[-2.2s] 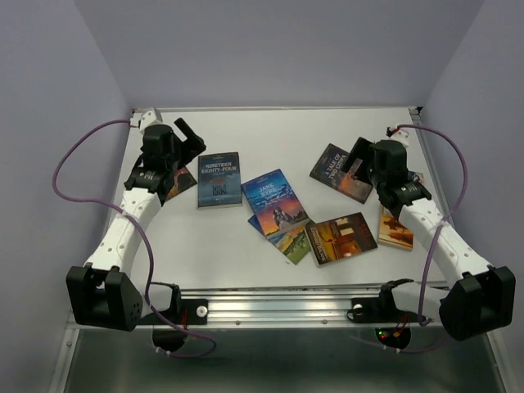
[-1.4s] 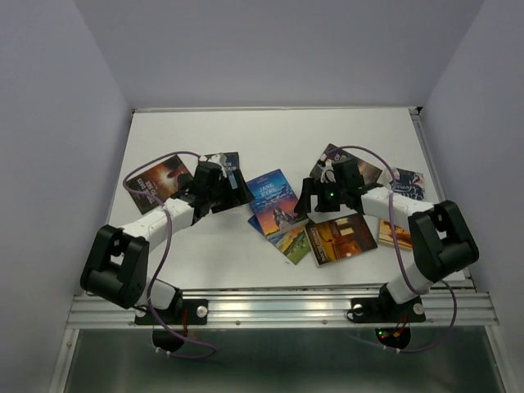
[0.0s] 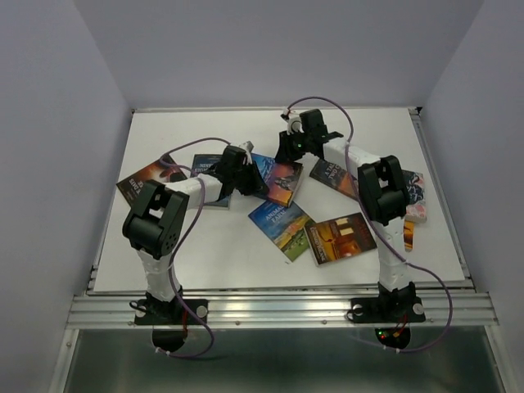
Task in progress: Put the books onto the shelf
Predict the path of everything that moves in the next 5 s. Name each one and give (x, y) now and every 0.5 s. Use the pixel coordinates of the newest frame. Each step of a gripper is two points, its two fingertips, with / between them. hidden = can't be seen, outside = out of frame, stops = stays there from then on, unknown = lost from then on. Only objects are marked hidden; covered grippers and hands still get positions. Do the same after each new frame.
Jane Eyre book, blue and orange: (270, 179) (268, 179) (267, 179) (270, 173) (276, 160) (278, 152) stops
robot's left gripper: (265, 189)/(268, 189) (264, 178)/(266, 177) (187, 173)/(190, 171) (186, 190)/(197, 181) (191, 193)/(211, 180) (192, 187)/(214, 174) (194, 187)/(216, 173) (223, 186)/(247, 178) (264, 166)/(288, 164) (253, 193)/(277, 191) (247, 226)/(269, 219)
robot's right gripper: (273, 159)/(275, 157) (260, 157)/(278, 150) (259, 203)/(274, 184) (268, 188)/(285, 171) (274, 177)/(284, 162) (276, 172)/(285, 150) (281, 165)/(301, 151) (317, 184)/(342, 189) (345, 180)/(369, 192) (318, 188)/(340, 189) (286, 209)/(304, 204)

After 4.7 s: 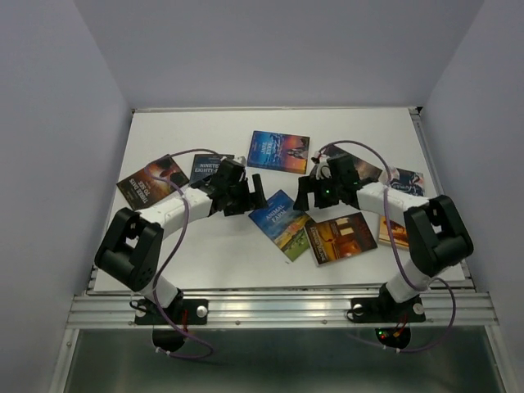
Animal Farm book, blue and green: (283, 226) (286, 226) (288, 224) (288, 218) (287, 212) (284, 213) (278, 204) (271, 179) (269, 165) (268, 151) (271, 142)
robot's left gripper: (243, 211)/(267, 206) (257, 228)/(277, 221) (262, 222)/(280, 213) (263, 215)/(281, 207) (278, 188)/(292, 183) (279, 210)/(295, 207) (277, 211)/(279, 210) (264, 171)/(266, 169) (257, 146)/(258, 144) (258, 143)/(259, 141) (261, 146)/(264, 143)
robot's right gripper: (294, 205)/(314, 201) (289, 213)/(299, 210) (297, 211)/(302, 210) (299, 210)/(304, 211) (299, 217)/(302, 218) (291, 221)/(294, 222) (291, 216)/(298, 218) (292, 198)/(310, 197) (284, 184)/(291, 191) (283, 166)/(281, 175) (281, 156)/(280, 156)

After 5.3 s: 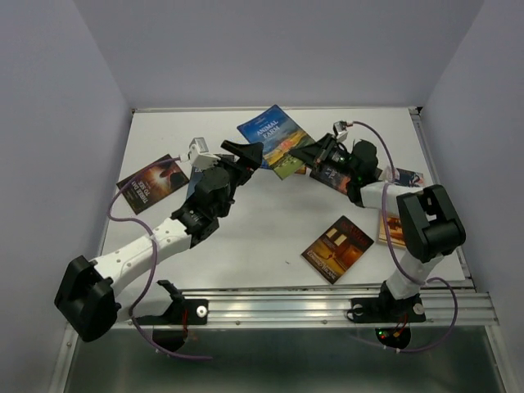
Animal Farm book, blue and green: (278, 141) (279, 141) (278, 152) (280, 149) (281, 148) (282, 147) (282, 147) (282, 147) (281, 145) stops
robot's left gripper: (244, 159)/(260, 143) (204, 171)/(223, 152) (205, 173)/(225, 156) (209, 173)/(230, 157) (212, 172)/(233, 158) (215, 158)/(238, 145) (236, 125)/(258, 120) (244, 136)/(264, 134) (252, 143)/(263, 142) (249, 147)/(257, 146) (235, 132)/(257, 128)
robot's right gripper: (289, 149)/(289, 150) (291, 146)/(292, 146) (290, 155)/(291, 155) (295, 151)/(296, 151) (295, 145)/(300, 148) (300, 143)/(316, 146) (303, 150)/(320, 153) (296, 155)/(310, 159) (297, 152)/(306, 156) (295, 143)/(304, 145) (293, 136)/(312, 140)

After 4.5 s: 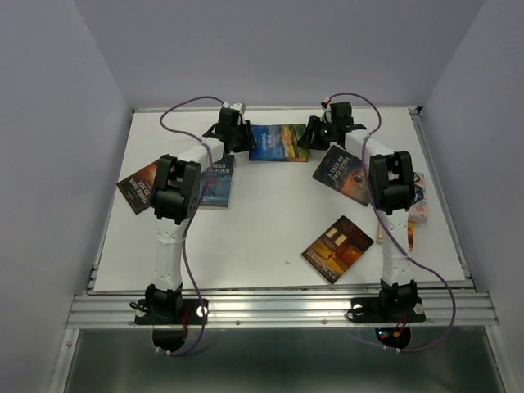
dark A Tale of Two Cities book: (348, 176) (348, 176) (348, 176) (341, 178) (309, 189) (293, 199) (295, 202) (304, 206) (303, 205) (286, 204) (258, 214)
robot's left gripper: (249, 147)/(257, 146) (235, 132)/(257, 128) (229, 158)/(252, 154) (243, 178)/(266, 176) (250, 185)/(272, 183) (255, 204)/(276, 198) (270, 203)/(288, 196) (278, 213)/(295, 203) (277, 207)/(294, 199) (296, 170)/(309, 168) (283, 187)/(303, 186)
robot's right gripper: (295, 143)/(304, 145) (293, 136)/(312, 140) (345, 152)/(368, 157) (346, 167)/(364, 167) (305, 181)/(317, 176) (294, 189)/(305, 189) (299, 191)/(306, 192) (302, 190)/(308, 192) (303, 190)/(309, 192) (298, 201)/(302, 203) (292, 211)/(296, 214)

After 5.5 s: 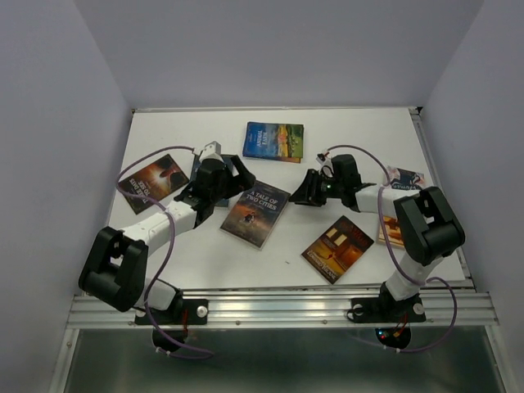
dark A Tale of Two Cities book: (255, 214) (255, 214) (259, 214) (265, 215) (265, 214) (266, 214) (266, 212) (264, 213) (270, 214) (280, 217) (288, 223)
robot's left gripper: (232, 186)/(254, 177) (221, 214)/(242, 203) (231, 221)/(247, 214) (239, 227)/(254, 221) (240, 226)/(255, 221) (242, 225)/(257, 219) (238, 224)/(256, 216) (231, 210)/(249, 200) (235, 183)/(254, 185) (245, 199)/(260, 204) (256, 203)/(267, 206)
robot's right gripper: (286, 199)/(292, 201) (278, 195)/(284, 197) (281, 198)/(290, 201) (279, 199)/(287, 201) (276, 198)/(284, 199) (274, 203)/(281, 203) (274, 207)/(275, 207) (269, 202)/(269, 202) (272, 205)/(272, 205) (285, 210)/(285, 210) (292, 210)/(294, 209)

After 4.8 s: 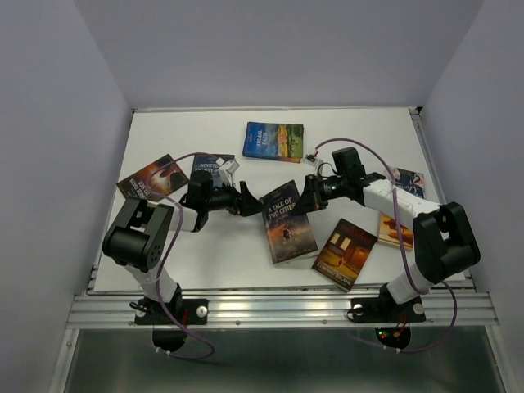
dark A Tale of Two Cities book: (287, 223) (288, 223) (287, 225) (283, 224) (280, 223) (281, 221) (272, 219) (260, 195) (248, 155) (256, 152) (260, 156)
robot's left gripper: (254, 203)/(266, 207) (254, 195)/(266, 198) (252, 177)/(270, 181) (251, 199)/(270, 203) (259, 210)/(274, 211) (278, 214)/(288, 214) (269, 220)/(274, 220) (254, 193)/(260, 192) (244, 155)/(249, 153) (252, 153)/(257, 151) (252, 159)/(257, 156)
robot's right gripper: (290, 212)/(290, 212) (290, 208)/(306, 208) (303, 227)/(323, 226) (300, 233)/(308, 233) (289, 234)/(298, 237) (286, 237)/(292, 240) (285, 231)/(292, 234) (283, 212)/(300, 211) (276, 193)/(281, 194) (272, 182)/(269, 191) (272, 172)/(271, 173)

